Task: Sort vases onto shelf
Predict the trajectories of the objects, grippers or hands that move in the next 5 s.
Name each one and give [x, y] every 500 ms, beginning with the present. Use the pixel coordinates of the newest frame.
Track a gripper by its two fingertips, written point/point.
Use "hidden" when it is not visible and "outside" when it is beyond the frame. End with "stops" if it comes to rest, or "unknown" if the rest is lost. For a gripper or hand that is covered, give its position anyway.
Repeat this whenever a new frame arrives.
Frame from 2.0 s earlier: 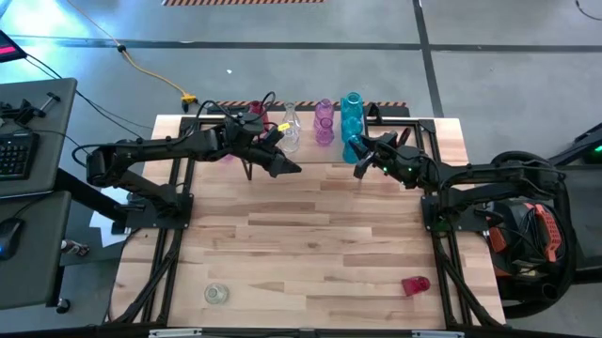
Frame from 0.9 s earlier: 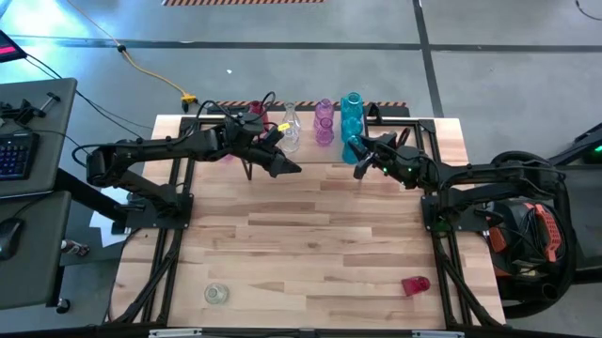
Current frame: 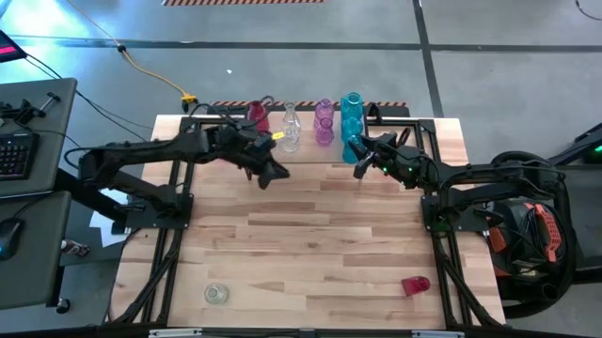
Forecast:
robot's left gripper: [288, 172]/[289, 174] [248, 169]/[250, 172] [238, 178]/[239, 181] stops
robot's right gripper: [348, 141]/[354, 136] [348, 140]/[354, 136] [348, 140]/[354, 136] [348, 140]/[354, 136] [348, 140]/[354, 136] [349, 138]/[355, 133] [350, 136]/[356, 131] [352, 131]/[358, 127] [366, 144]/[371, 139] [359, 156]/[364, 152] [356, 154]/[361, 150]

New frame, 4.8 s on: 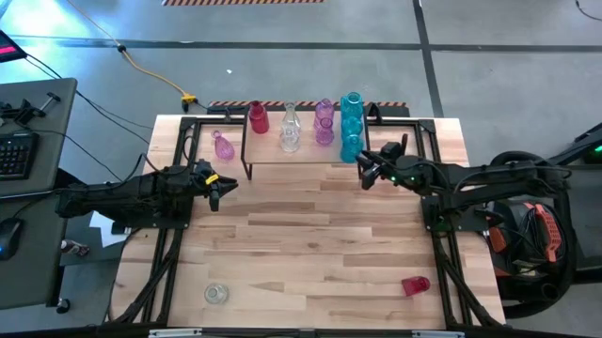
robot's right gripper: [355, 156]/[360, 152] [355, 155]/[360, 151] [353, 162]/[358, 158] [343, 167]/[348, 164] [342, 164]/[347, 161] [344, 161]/[349, 158] [344, 161]/[349, 158] [345, 167]/[350, 163] [355, 180]/[359, 177] [349, 203]/[352, 201] [334, 225]/[337, 223]

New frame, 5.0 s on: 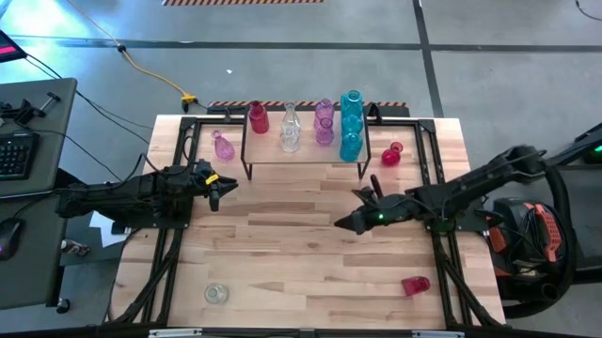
robot's left gripper: [237, 182]/[238, 185] [237, 182]/[238, 185] [240, 181]/[240, 183] [226, 174]/[223, 177] [226, 175]/[225, 179] [224, 216]/[224, 218] [206, 263]/[206, 266] [208, 294]/[207, 298] [209, 305]/[210, 309] [211, 297]/[211, 302] [212, 296]/[213, 300]
robot's right gripper: [334, 225]/[337, 223] [338, 233]/[340, 229] [347, 221]/[348, 217] [380, 196]/[378, 190] [412, 177]/[410, 169] [415, 174]/[414, 166] [417, 168]/[416, 161] [417, 161]/[417, 155] [416, 162]/[416, 157] stops

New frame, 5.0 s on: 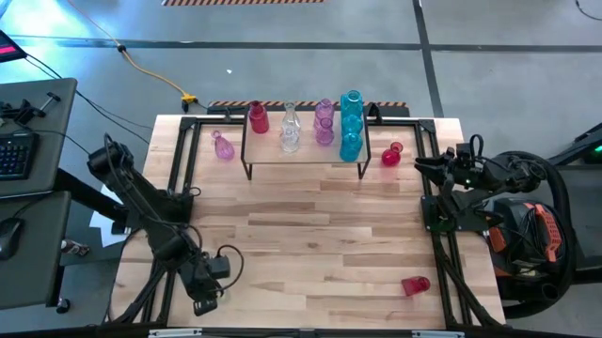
small clear glass vase: [216, 294] hidden hidden hidden [263, 216] [276, 181] [290, 151] [292, 146] [289, 150] [287, 153] [286, 153]
robot's left gripper: [212, 296]/[213, 300] [213, 297]/[214, 300] [214, 298]/[214, 299] [220, 287]/[220, 287] [245, 248]/[245, 249] [270, 187]/[270, 187] [278, 150]/[279, 151] [285, 155]/[285, 156] [279, 158]/[279, 158] stops

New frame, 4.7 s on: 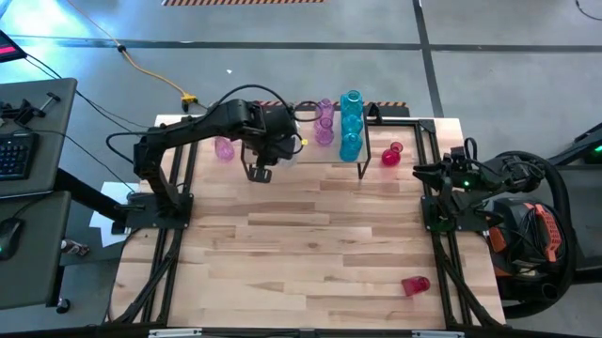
robot's left gripper: [277, 160]/[277, 161] [280, 159]/[280, 160] [279, 155]/[279, 155] [277, 156]/[276, 156] [279, 152]/[279, 154] [281, 153]/[280, 155] [280, 151]/[279, 153] stops

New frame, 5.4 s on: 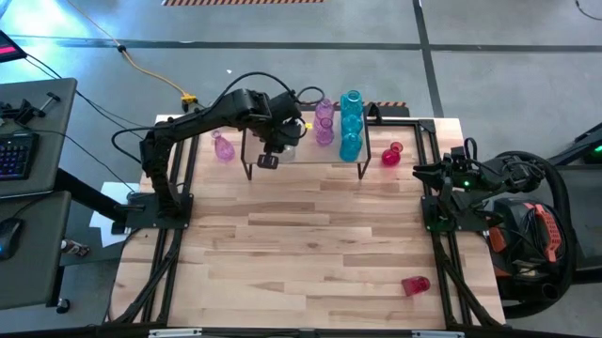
robot's left gripper: [285, 145]/[284, 148] [287, 142]/[286, 148] [288, 135]/[286, 142] [273, 137]/[272, 144] [272, 134]/[271, 141] [272, 133]/[273, 139] [275, 131]/[276, 138] [279, 131]/[279, 137] [278, 125]/[278, 132] [281, 123]/[281, 130] [284, 123]/[284, 130]

